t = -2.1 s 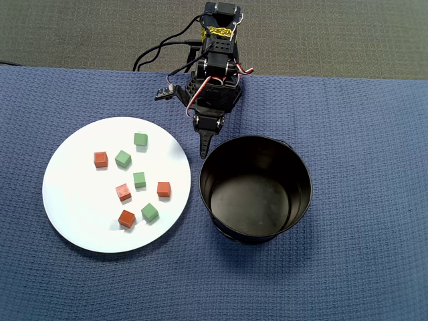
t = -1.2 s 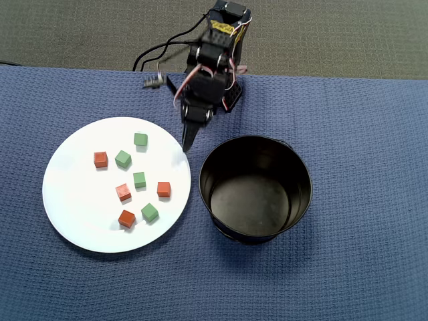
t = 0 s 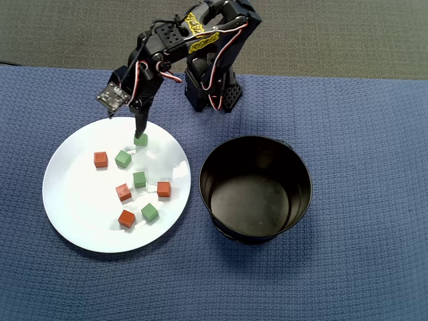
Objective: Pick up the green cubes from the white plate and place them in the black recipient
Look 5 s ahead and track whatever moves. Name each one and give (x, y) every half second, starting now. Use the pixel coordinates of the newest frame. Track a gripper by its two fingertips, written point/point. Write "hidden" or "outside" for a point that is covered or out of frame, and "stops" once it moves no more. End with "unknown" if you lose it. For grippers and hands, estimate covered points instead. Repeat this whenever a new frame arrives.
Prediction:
green cube: (140, 139) (140, 139) (140, 139) (140, 139) (138, 139) (128, 140) (152, 139) (221, 161) (247, 183) stops
gripper: (110, 122)/(127, 136) (135, 119)/(157, 126) (133, 130)/(156, 135) (129, 136)/(149, 141) (125, 140)/(137, 143) (122, 143)/(124, 144) (147, 135)/(149, 136) (227, 157)/(235, 164) (156, 161)/(160, 171) (134, 156)/(126, 164) (133, 153)/(129, 166)

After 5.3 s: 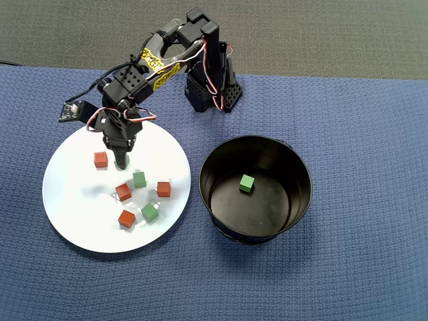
green cube: (122, 160) (122, 161) (123, 158) (146, 155) (195, 162) (269, 198) stops
gripper: (129, 149)/(126, 161) (126, 150)/(123, 162) (124, 153)/(124, 156) (126, 145)/(125, 147) (196, 158)/(195, 160) (206, 168)/(208, 185) (119, 158)/(124, 178) (126, 161)/(130, 178) (129, 170)/(132, 183) (138, 176)/(141, 188) (140, 177)/(140, 179)

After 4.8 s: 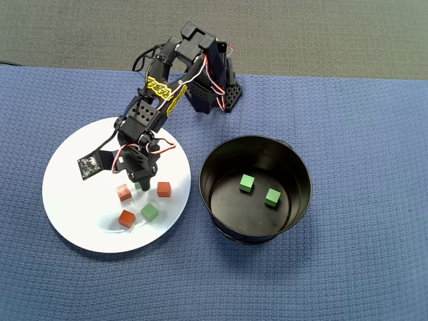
green cube: (140, 181) (151, 165) (204, 166) (257, 198) (258, 196) (258, 196) (258, 196) (258, 196) (258, 196) (258, 196) (259, 186)
green cube: (150, 213) (150, 213) (150, 213) (150, 213) (150, 213) (150, 213) (150, 213) (149, 213) (168, 196) (200, 168) (253, 205)
gripper: (141, 177)/(143, 184) (140, 166)/(140, 169) (211, 159)/(212, 161) (212, 169)/(228, 192) (125, 178)/(135, 194) (130, 195)/(139, 208) (146, 203)/(158, 215) (145, 208)/(157, 219) (147, 209)/(148, 210) (175, 167)/(176, 169) (242, 168)/(251, 180)

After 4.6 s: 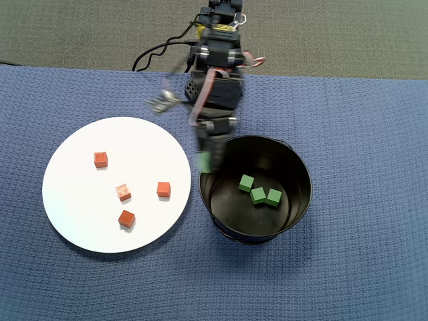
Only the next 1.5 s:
green cube: (258, 196) (259, 183) stops
green cube: (206, 162) (264, 216) (260, 217) (260, 217)
gripper: (199, 165)/(200, 167) (228, 159)/(232, 166) (202, 134)/(202, 134) (196, 150)/(196, 150)

